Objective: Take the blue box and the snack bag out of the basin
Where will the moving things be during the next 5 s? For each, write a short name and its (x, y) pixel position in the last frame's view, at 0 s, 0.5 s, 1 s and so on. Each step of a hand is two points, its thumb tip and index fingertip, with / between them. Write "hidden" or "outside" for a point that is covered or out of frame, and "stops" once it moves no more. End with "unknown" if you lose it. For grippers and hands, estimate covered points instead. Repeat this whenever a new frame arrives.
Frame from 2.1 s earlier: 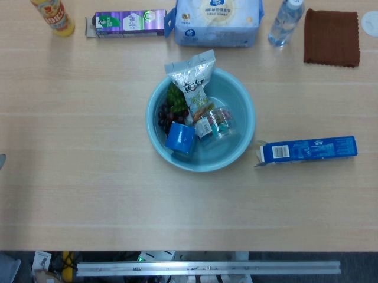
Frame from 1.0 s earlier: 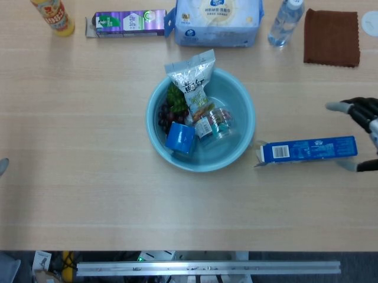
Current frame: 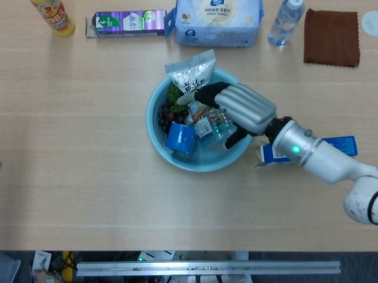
blue cookie box: (182, 140) (179, 140) (180, 136) (195, 114) (267, 87) (313, 100) (317, 109) (297, 111) (292, 112) (295, 114) (307, 117)
left robot hand: (1, 164)/(0, 109) outside outside outside (1, 159)/(0, 104) (7, 159)/(0, 103) (10, 161)/(0, 104) (10, 162)/(0, 105) (10, 164)/(0, 107) (7, 166)/(0, 109) (10, 167)/(0, 111)
right robot hand: (206, 147)/(178, 102) (185, 154)/(153, 114) (180, 148)/(165, 120) (200, 127)/(188, 101) (269, 102)/(264, 72) (312, 114)/(312, 84) (312, 122)/(310, 94) (315, 117)/(299, 68) (299, 121)/(277, 68) (281, 140)/(252, 101) (294, 141)/(265, 102)

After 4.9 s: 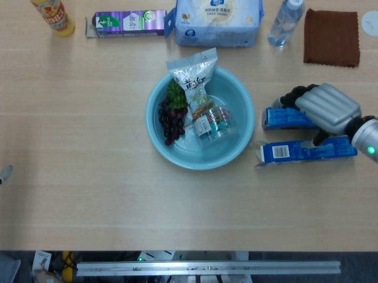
silver peanut snack bag: (194, 83) (194, 83) (194, 83) (194, 83) (194, 93) (192, 98) (206, 86) (260, 58) (295, 67) (280, 69) (273, 67)
clear jar of colorful clips: (214, 124) (214, 124) (214, 124) (214, 124) (212, 126) (210, 132) (207, 135) stops
left robot hand: (11, 167)/(0, 110) (8, 169)/(0, 112) (5, 171)/(0, 114) (1, 173)/(0, 116) (5, 173)/(0, 116) (3, 174)/(0, 117) (3, 173)/(0, 116) (7, 172)/(0, 115) (14, 170)/(2, 113) (10, 167)/(0, 111) (3, 157)/(0, 102)
right robot hand: (302, 144)/(273, 107) (263, 125)/(235, 81) (216, 104)/(192, 52) (205, 101)/(183, 49) (200, 105)/(180, 68) (194, 105)/(183, 81) (209, 94)/(200, 67) (264, 70)/(255, 38) (298, 77)/(289, 45) (290, 77)/(274, 33) (311, 79)/(299, 27)

